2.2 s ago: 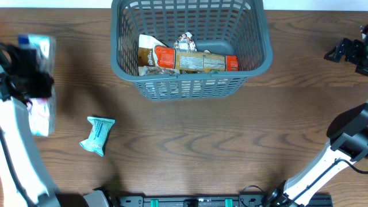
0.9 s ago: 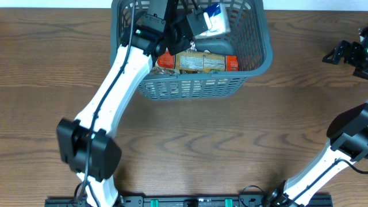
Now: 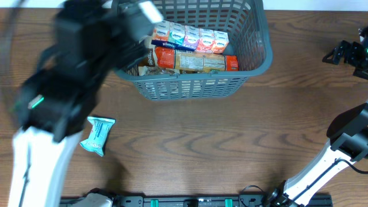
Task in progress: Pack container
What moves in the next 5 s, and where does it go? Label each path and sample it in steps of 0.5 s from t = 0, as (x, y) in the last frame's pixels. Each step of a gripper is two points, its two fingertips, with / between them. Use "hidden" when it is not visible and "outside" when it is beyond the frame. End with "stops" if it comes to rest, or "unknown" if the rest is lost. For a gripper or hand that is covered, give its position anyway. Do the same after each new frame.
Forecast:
teal wipes packet: (98, 135) (98, 135) (98, 135) (98, 135) (98, 135) (96, 127) (90, 106) (88, 51) (137, 20) (205, 29) (207, 56)
robot's left gripper: (98, 8)/(130, 39) (27, 98)/(72, 103) (71, 124)/(102, 126) (84, 133)/(112, 135) (87, 133)/(113, 135) (96, 134)/(103, 135) (94, 118)/(96, 118) (71, 29)/(73, 29) outside (198, 38)/(199, 40) (191, 40)/(200, 65)

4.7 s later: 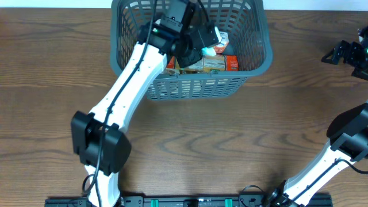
teal wipes packet: (208, 46) (206, 62) (205, 69) stops
robot's left gripper: (197, 49)/(197, 50) (183, 29)/(195, 58) (59, 22)/(102, 32) (50, 78)/(93, 80) (78, 122)/(113, 123) (83, 126)/(116, 125) stops
robot's right gripper: (327, 61)/(353, 73) (328, 58)/(354, 70) (295, 9)/(329, 7) (292, 32)/(329, 33) (283, 91)/(320, 92) (262, 118)/(295, 116) (258, 127)/(289, 126) (260, 125)/(292, 124) (261, 113)/(294, 110) (255, 117)/(286, 112) (252, 118)/(283, 113)

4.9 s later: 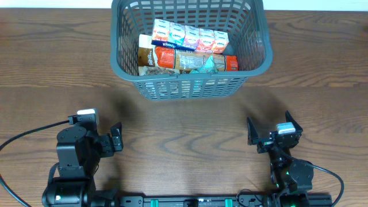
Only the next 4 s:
robot's left gripper: (83, 127)/(116, 125) (83, 127)/(116, 125) (84, 127)/(116, 125) (83, 129)/(116, 127) (89, 107)/(122, 108) (95, 116)/(126, 116) stops

